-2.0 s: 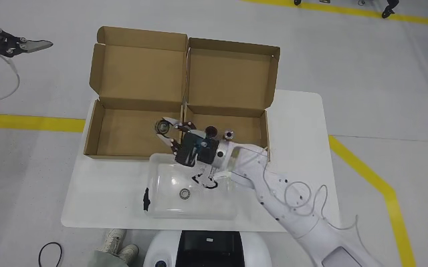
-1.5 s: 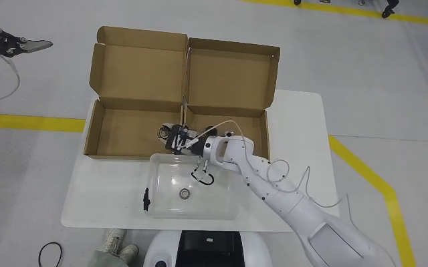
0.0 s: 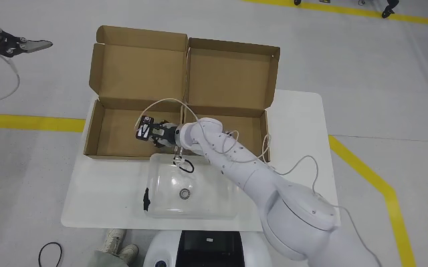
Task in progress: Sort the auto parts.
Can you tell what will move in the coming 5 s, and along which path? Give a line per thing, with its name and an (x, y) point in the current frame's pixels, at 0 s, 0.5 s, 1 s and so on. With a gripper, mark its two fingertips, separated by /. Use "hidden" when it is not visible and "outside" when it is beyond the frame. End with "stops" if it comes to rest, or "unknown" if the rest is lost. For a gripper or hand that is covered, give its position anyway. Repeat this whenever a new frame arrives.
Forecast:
metal roller bearing: (185, 194) (185, 194) (185, 194) (185, 194) hidden hidden hidden hidden (182, 182) (173, 169) (159, 156)
robot's right gripper: (146, 140)/(149, 128) (133, 145)/(136, 130) (132, 155)/(135, 138) (160, 182)/(163, 162) (179, 203)/(181, 183) (182, 210)/(183, 188) (183, 210)/(184, 186) (183, 200)/(184, 188) (179, 186)/(180, 182) (170, 176)/(172, 172) (157, 163)/(158, 157)

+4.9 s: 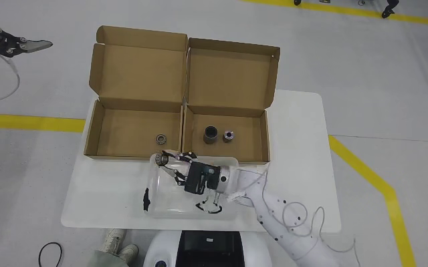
metal roller bearing: (161, 160) (150, 140) (142, 119) (141, 99) (143, 92) (149, 106) (154, 120) (158, 128) (158, 129) hidden hidden
robot's right gripper: (159, 167)/(161, 161) (146, 149)/(148, 143) (136, 132)/(138, 125) (137, 109)/(140, 101) (140, 98)/(143, 89) (152, 108)/(154, 101) (153, 129)/(155, 123) (157, 137)/(159, 132) (158, 135)/(159, 131) (154, 136)/(155, 132) (154, 136)/(156, 130)

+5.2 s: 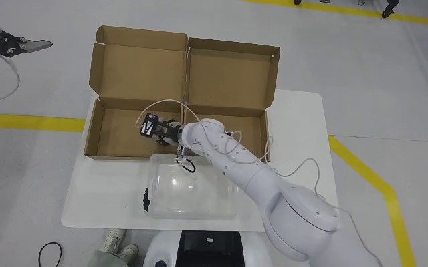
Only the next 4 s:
robot's right gripper: (154, 139)/(159, 125) (143, 142)/(153, 116) (134, 146)/(146, 111) (149, 148)/(165, 108) (181, 151)/(206, 112) (216, 160)/(249, 125) (241, 173)/(283, 142) (259, 187)/(305, 159) (259, 187)/(305, 159)

